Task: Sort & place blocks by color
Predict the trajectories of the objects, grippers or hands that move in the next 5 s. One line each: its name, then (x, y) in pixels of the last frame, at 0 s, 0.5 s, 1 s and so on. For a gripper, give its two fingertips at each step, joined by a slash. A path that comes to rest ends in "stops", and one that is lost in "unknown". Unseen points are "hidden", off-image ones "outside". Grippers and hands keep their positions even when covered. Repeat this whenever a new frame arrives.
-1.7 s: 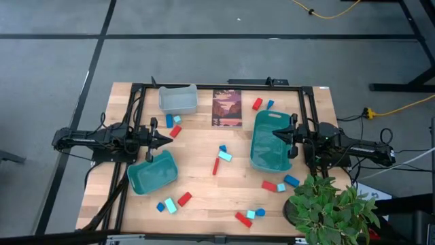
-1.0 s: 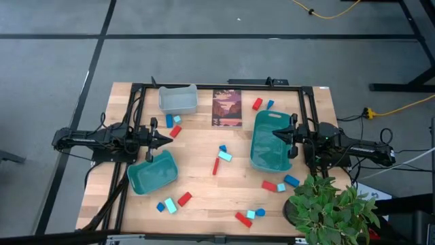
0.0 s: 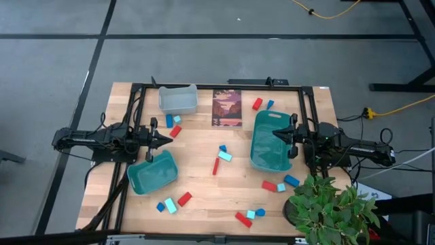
robot's right gripper: (272, 133)/(273, 132) (272, 133)/(273, 132) (272, 133)/(273, 132) (272, 133)/(273, 132) (272, 133)/(273, 132) (272, 133)/(273, 132) (272, 133)/(273, 132) (272, 133)/(272, 132) (272, 133)/(273, 132) (274, 131)/(274, 129) (281, 106)/(281, 105)

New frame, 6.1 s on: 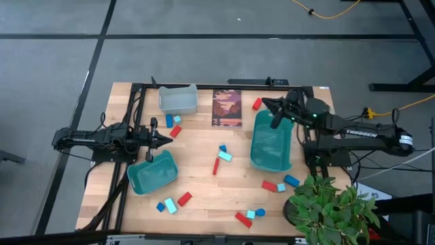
robot's right gripper: (261, 99)/(261, 99) (254, 93)/(259, 90) (256, 91)/(265, 90) (262, 96)/(272, 96) (258, 98)/(267, 99) (255, 97)/(264, 98) (254, 99)/(263, 101) (255, 100)/(264, 102) (253, 103)/(263, 105) stops

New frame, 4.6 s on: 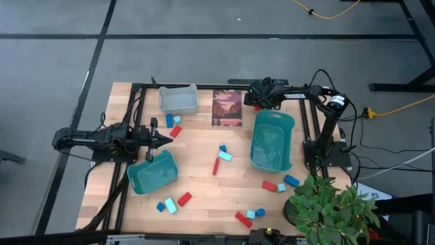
red rectangular block: (258, 105) (259, 105) (259, 97) (259, 89) (258, 85) (256, 93) (254, 105) (254, 116) stops
robot's left gripper: (173, 141)/(173, 141) (173, 141)/(173, 141) (173, 141)/(173, 141) (173, 141)/(173, 141) (173, 141)/(173, 141) (173, 141)/(173, 141) (173, 141)/(173, 141) (173, 141)/(173, 141) (173, 141)/(173, 141) (153, 124)/(153, 124) (163, 107)/(163, 107)
robot's right gripper: (255, 103)/(262, 105) (256, 104)/(262, 105) (257, 102)/(262, 102) (258, 89)/(264, 89) (255, 84)/(260, 82) (251, 91)/(254, 88) (250, 112)/(249, 106) (252, 118)/(250, 112) stops

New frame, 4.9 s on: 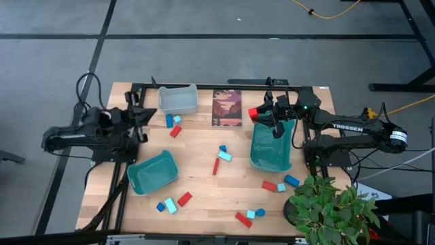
red rectangular block: (254, 116) (254, 116) (254, 116) (254, 115) (251, 112) (242, 113) (226, 113) (217, 113) (215, 115) (214, 117) (215, 120)
robot's left gripper: (158, 109)/(158, 109) (174, 115)/(174, 115) (175, 115)/(175, 115) (175, 111)/(175, 116) (181, 110)/(181, 117) (198, 109)/(198, 115) (205, 111)/(205, 117) (211, 113)/(211, 119) (215, 116)/(214, 123) (215, 123)/(214, 129) (215, 124)/(214, 130)
robot's right gripper: (252, 118)/(250, 112) (252, 118)/(250, 112) (252, 118)/(250, 112) (252, 118)/(250, 112) (248, 114)/(248, 108) (240, 116)/(239, 110) (221, 118)/(220, 112) (213, 118)/(211, 112) (212, 116)/(210, 110) (212, 120)/(211, 113) (213, 122)/(211, 115)

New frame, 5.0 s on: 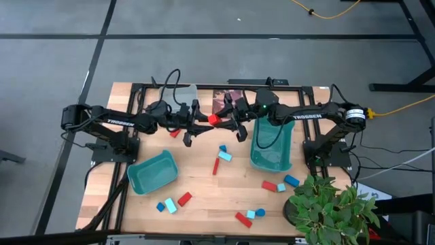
robot's right gripper: (213, 122)/(211, 115) (213, 121)/(211, 115) (212, 121)/(210, 115) (209, 125)/(208, 118) (209, 131)/(207, 124) (208, 132)/(207, 125) (208, 131)/(206, 122) (208, 132)/(206, 123) (209, 131)/(206, 122) (211, 134)/(207, 120) (218, 135)/(213, 121)

